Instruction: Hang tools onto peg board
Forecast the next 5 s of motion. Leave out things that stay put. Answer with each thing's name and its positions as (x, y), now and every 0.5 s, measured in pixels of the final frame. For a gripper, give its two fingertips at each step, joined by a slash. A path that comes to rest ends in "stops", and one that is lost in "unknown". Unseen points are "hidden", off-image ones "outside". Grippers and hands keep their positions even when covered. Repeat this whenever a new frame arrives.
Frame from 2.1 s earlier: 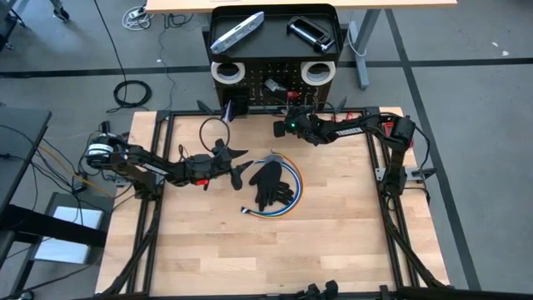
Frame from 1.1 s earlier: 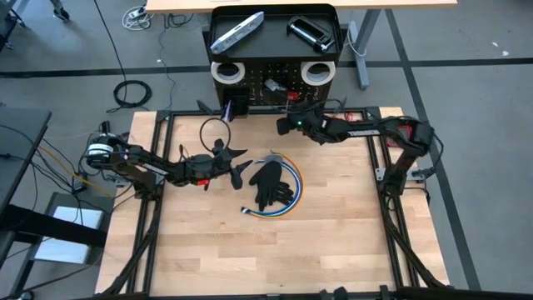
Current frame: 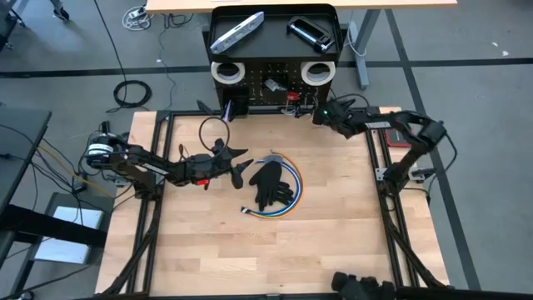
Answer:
small red T-handle hex key: hidden hidden hidden (346, 133) (340, 157) hidden hidden (309, 154) (297, 168) (291, 166) (286, 160)
large red T-handle hex key: hidden (343, 142) (347, 148) (347, 149) (353, 177) stops
robot's left gripper: (248, 151)/(253, 160) (248, 150)/(253, 159) (247, 149)/(253, 158) (247, 149)/(253, 158) (264, 161)/(266, 172) (277, 180)/(279, 191) (276, 185)/(278, 196) (276, 178)/(281, 186) (289, 173)/(294, 180) (295, 172)/(299, 176) (298, 171)/(299, 172)
robot's right gripper: (329, 118)/(335, 119) (340, 132)/(347, 131) (345, 112)/(351, 112) (342, 128)/(348, 127) (325, 157)/(328, 154) (341, 157)/(346, 156) (333, 149)/(335, 148) (312, 154)/(312, 154) (299, 173)/(299, 173) (298, 173)/(298, 173) (300, 174)/(303, 169)

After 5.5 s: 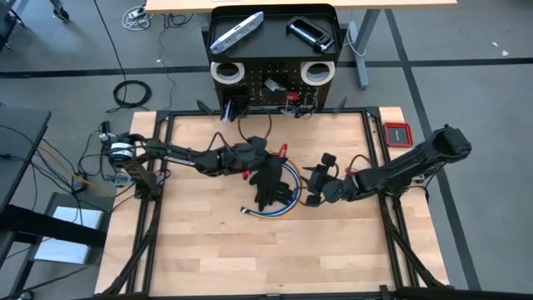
small red T-handle hex key: (281, 153) (277, 154) (278, 157) (278, 156) (278, 156) (281, 142) (275, 120) (267, 106) (264, 100) stops
robot's left gripper: (286, 156)/(287, 157) (280, 159)/(282, 160) (280, 160)/(282, 162) (280, 159)/(282, 160) (280, 159)/(281, 161) (255, 148)/(263, 155) (228, 151)/(238, 158) (215, 162)/(224, 170) (217, 163)/(227, 171) (221, 159)/(230, 167) (224, 161)/(233, 169)
robot's right gripper: (301, 176)/(304, 167) (292, 173)/(296, 165) (292, 163)/(294, 158) (295, 160)/(296, 158) (294, 161)/(294, 160) (294, 159)/(294, 159) (279, 141)/(280, 141) (270, 125)/(271, 125) (270, 119)/(271, 119) (267, 119)/(268, 119) (265, 121)/(266, 121)

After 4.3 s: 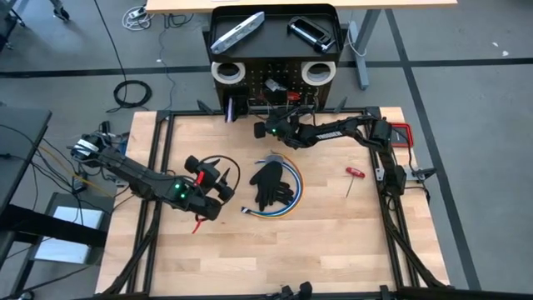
robot's left gripper: (220, 160)/(229, 168) (222, 160)/(231, 168) (225, 161)/(234, 169) (225, 161)/(234, 169) (224, 161)/(233, 169) (228, 163)/(236, 172) (249, 172)/(254, 183) stops
robot's right gripper: (268, 119)/(268, 119) (266, 120)/(267, 120) (265, 121)/(266, 121) (266, 120)/(274, 118) (280, 132)/(289, 126) (290, 164)/(297, 155) (341, 181)/(350, 180) (351, 177)/(357, 178) (351, 172)/(357, 173) (349, 161)/(355, 163) (348, 158)/(350, 159)

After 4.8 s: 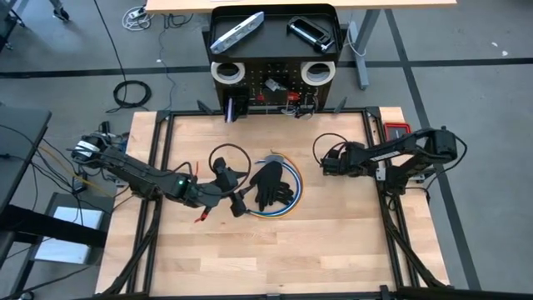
large red T-handle hex key: hidden hidden (309, 163) (309, 161) (309, 157) (309, 152) hidden hidden hidden hidden (298, 153)
robot's left gripper: (249, 173)/(255, 184) (249, 172)/(255, 183) (244, 163)/(251, 173) (247, 163)/(252, 172) (248, 166)/(252, 175) (248, 165)/(253, 174) (249, 166)/(253, 175) (250, 169)/(253, 178) (250, 167)/(254, 176) (269, 172)/(273, 181) (289, 172)/(293, 179)
robot's right gripper: (349, 160)/(354, 162) (341, 158)/(342, 158) (313, 161)/(313, 161) (312, 162)/(317, 161) (310, 159)/(317, 159) (311, 151)/(317, 150) (305, 152)/(314, 150) (305, 154)/(314, 150) (303, 155)/(307, 151) (299, 152)/(302, 148) (297, 150)/(299, 145)

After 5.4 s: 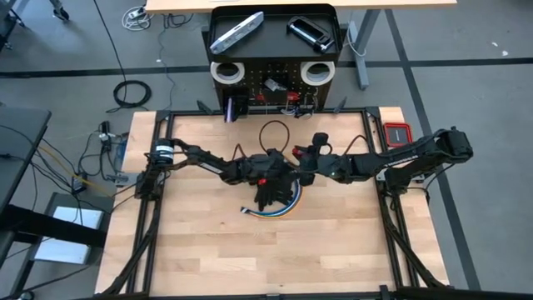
large red T-handle hex key: (297, 155) (297, 155) (292, 151) (275, 140) (267, 132) (263, 130) (260, 131) (261, 125) (262, 117) (264, 107) (264, 102)
robot's left gripper: (298, 167)/(303, 174) (301, 169)/(301, 170) (299, 165)/(299, 165) (282, 153)/(282, 153) (276, 143)/(276, 143) (275, 142)/(275, 142) (274, 141)/(274, 142) (257, 148)/(260, 151) (259, 164)/(261, 168) stops
robot's right gripper: (294, 152)/(296, 147) (294, 153)/(296, 148) (294, 160)/(299, 145) (297, 167)/(302, 151) (272, 159)/(277, 150) (270, 150)/(273, 147) (272, 148)/(272, 148) (276, 143)/(276, 142) (272, 139)/(272, 139) (272, 124)/(272, 124) (272, 123)/(272, 123)

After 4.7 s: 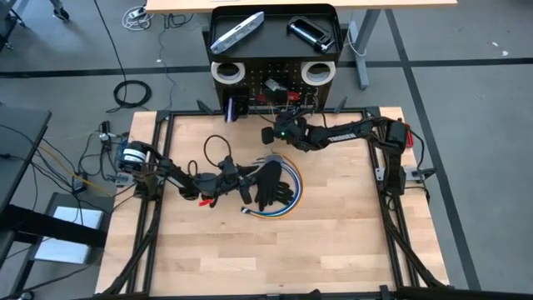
large red T-handle hex key: (265, 103) (263, 102) (262, 102) (262, 101) (261, 106) (257, 123) stops
robot's left gripper: (259, 167)/(262, 172) (258, 166)/(261, 171) (258, 166)/(261, 171) (258, 166)/(261, 171) (258, 166)/(261, 171) (258, 166)/(261, 171) (250, 164)/(253, 169) (241, 160)/(245, 165) (256, 143)/(262, 150) (265, 141)/(266, 141) (263, 150)/(263, 150)
robot's right gripper: (274, 124)/(274, 124) (272, 122)/(272, 122) (271, 123)/(271, 123) (271, 121)/(272, 121) (271, 120)/(274, 119) (268, 121)/(271, 120) (268, 136)/(270, 134) (285, 166)/(286, 163) (304, 170)/(306, 166) (302, 169)/(304, 166) (283, 161)/(285, 158)

